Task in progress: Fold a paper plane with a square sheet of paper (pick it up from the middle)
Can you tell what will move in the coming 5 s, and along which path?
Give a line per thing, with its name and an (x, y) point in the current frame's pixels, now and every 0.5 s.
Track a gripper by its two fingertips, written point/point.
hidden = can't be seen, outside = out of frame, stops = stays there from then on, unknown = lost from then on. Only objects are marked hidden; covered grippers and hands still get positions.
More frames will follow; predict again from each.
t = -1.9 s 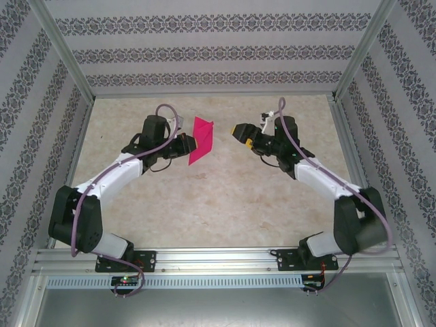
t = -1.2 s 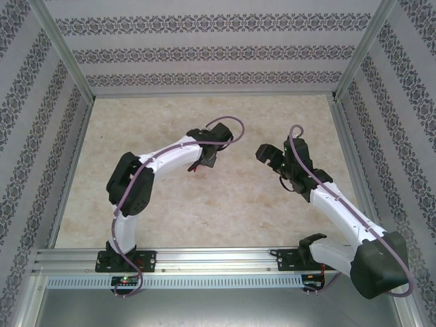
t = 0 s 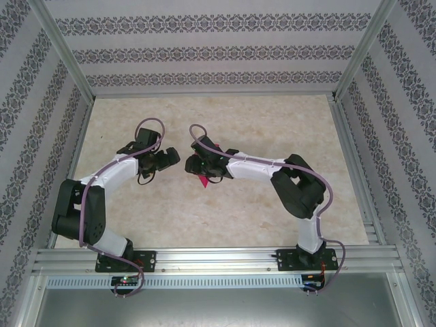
pink folded paper: (208, 163) (207, 165) (217, 170) (219, 171) stops
robot's left gripper: (155, 170)/(175, 160) (155, 169)/(174, 158) (160, 168)/(179, 157) (173, 171)/(187, 161) (190, 180)/(203, 171) (202, 182)/(211, 175) (207, 179)/(214, 173) (209, 178)/(216, 172) (211, 177)/(216, 173) (214, 174)/(214, 174) (215, 174)/(215, 173)
robot's right gripper: (189, 168)/(197, 170) (197, 175)/(206, 176) (216, 188)/(225, 185) (215, 171)/(224, 172) (216, 172)/(224, 174) (220, 172)/(226, 175) (220, 171)/(226, 175) (220, 171)/(226, 175) (220, 171)/(225, 175) (220, 164)/(229, 166) (221, 185)/(232, 176)

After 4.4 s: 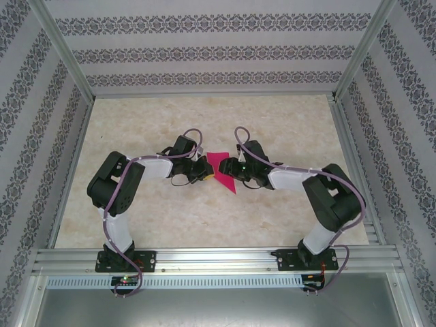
robot's left gripper: (214, 175)/(214, 174) (215, 174)/(215, 173) (215, 173)/(215, 172) (214, 174)/(215, 173) (201, 163)/(205, 158) (198, 166)/(204, 161) (209, 167)/(214, 164) (211, 168)/(214, 165) (213, 171)/(216, 168) stops
robot's right gripper: (219, 168)/(227, 172) (220, 181)/(232, 174) (220, 185)/(228, 175) (220, 180)/(225, 175) (223, 180)/(224, 179) (222, 172)/(223, 172) (220, 174)/(220, 174) stops

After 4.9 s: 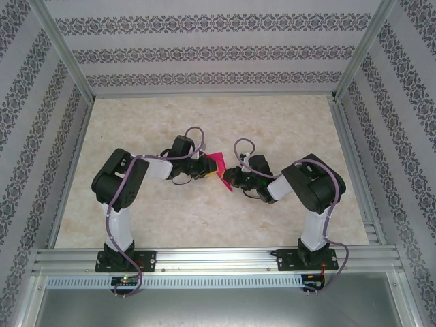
robot's right gripper: (221, 175)/(222, 176) (221, 176)/(221, 176) (220, 174)/(222, 176) (222, 180)/(226, 180) (223, 181)/(226, 181) (226, 181)/(226, 182) (225, 181)/(226, 181) (225, 181)/(225, 181) (224, 181)/(225, 182) (225, 183)/(227, 184) (228, 186)/(228, 186)

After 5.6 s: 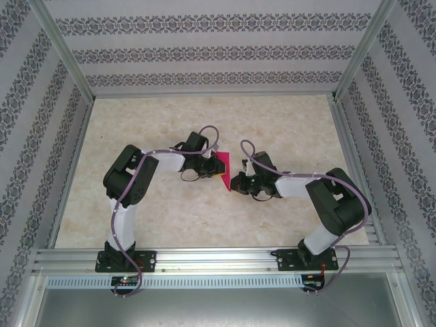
robot's right gripper: (229, 187)/(229, 188) (228, 189)/(230, 190) (229, 189)/(231, 190) (228, 191)/(229, 192) (228, 189)/(229, 189) (226, 191)/(226, 192) (226, 182)/(229, 183) (222, 180)/(224, 181) (220, 183)/(222, 184) (216, 188)/(218, 188) (215, 186)/(217, 186)

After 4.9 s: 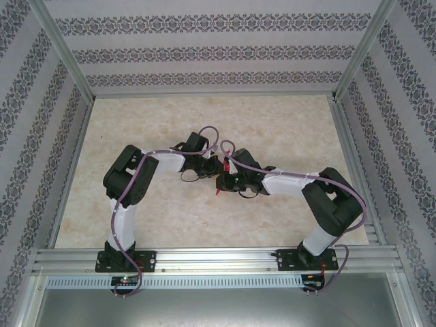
robot's right gripper: (216, 185)/(218, 186) (214, 193)/(216, 194) (224, 181)/(227, 182) (214, 194)/(215, 194) (219, 195)/(220, 195) (230, 187)/(231, 187) (222, 185)/(223, 185) (222, 187)/(223, 187) (222, 191)/(223, 191) (228, 190)/(229, 190) (224, 187)/(225, 187)

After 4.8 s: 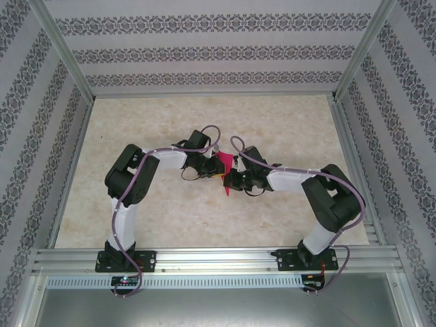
pink folded paper: (225, 170) (225, 170) (227, 173) (229, 175) stops
robot's left gripper: (222, 174)/(224, 173) (223, 172)/(226, 171) (221, 168)/(225, 168) (222, 167)/(226, 167) (222, 168)/(226, 168) (222, 165)/(226, 165) (210, 153)/(214, 152) (224, 162)/(225, 162) (228, 180)/(229, 180) (228, 179)/(230, 179) (223, 164)/(225, 164)
robot's right gripper: (223, 185)/(224, 185) (225, 188)/(225, 188) (228, 191)/(229, 192) (231, 195)/(232, 195) stops

